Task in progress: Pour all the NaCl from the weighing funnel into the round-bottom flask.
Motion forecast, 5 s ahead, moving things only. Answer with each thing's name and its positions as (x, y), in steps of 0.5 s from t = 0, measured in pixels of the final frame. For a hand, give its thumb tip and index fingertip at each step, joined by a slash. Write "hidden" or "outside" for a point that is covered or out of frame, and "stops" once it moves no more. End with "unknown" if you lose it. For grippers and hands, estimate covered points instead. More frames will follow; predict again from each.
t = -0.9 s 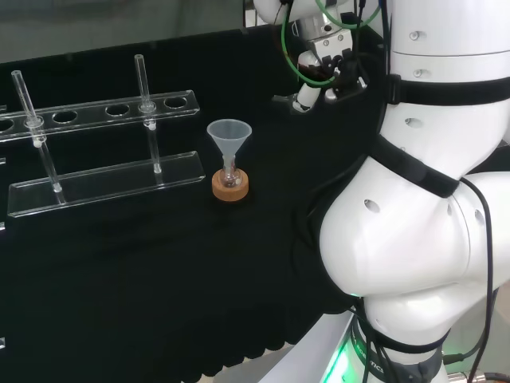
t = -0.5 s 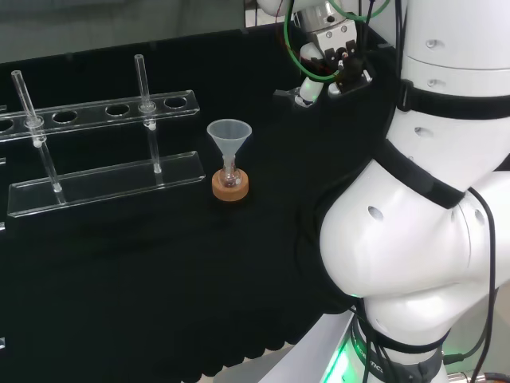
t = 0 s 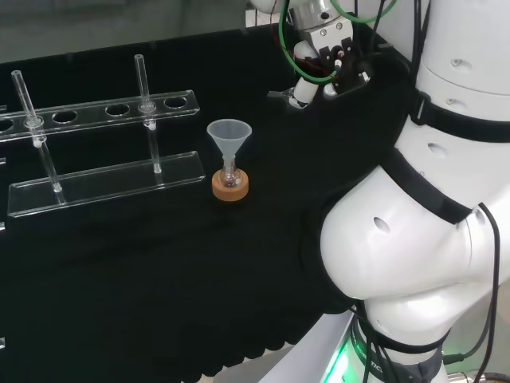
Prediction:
clear glass weighing funnel: (285, 97) (277, 97) (270, 105) (266, 111) (262, 116) (254, 117) (236, 104) (256, 110) (261, 116) (259, 120) (257, 121)
robot hand: (295, 105)/(302, 93) (288, 105)/(296, 93) (283, 112)/(291, 100) (279, 117)/(286, 105) (274, 121)/(281, 109) (266, 121)/(272, 109) (252, 108)/(257, 96) (269, 114)/(273, 102) (273, 118)/(276, 106) (271, 121)/(274, 109) (269, 122)/(270, 110)

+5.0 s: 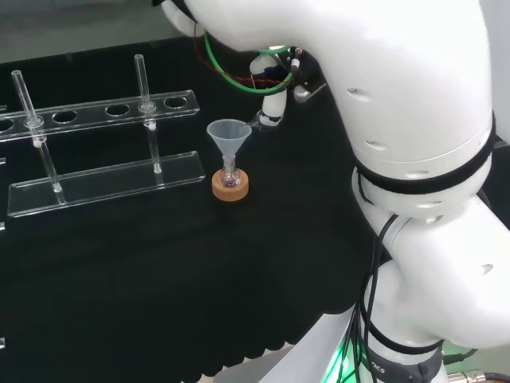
clear glass weighing funnel: (257, 121) (253, 120) (249, 121) (248, 121) (246, 121) (245, 121) hidden hidden hidden hidden hidden
robot hand: (269, 122)/(270, 110) (266, 120)/(265, 109) (264, 119)/(261, 107) (262, 118)/(257, 106) (260, 117)/(254, 105) (257, 115)/(251, 105) (255, 113)/(248, 104) (253, 112)/(245, 104) (250, 111)/(242, 104) (249, 108)/(241, 101) (252, 93)/(244, 85)

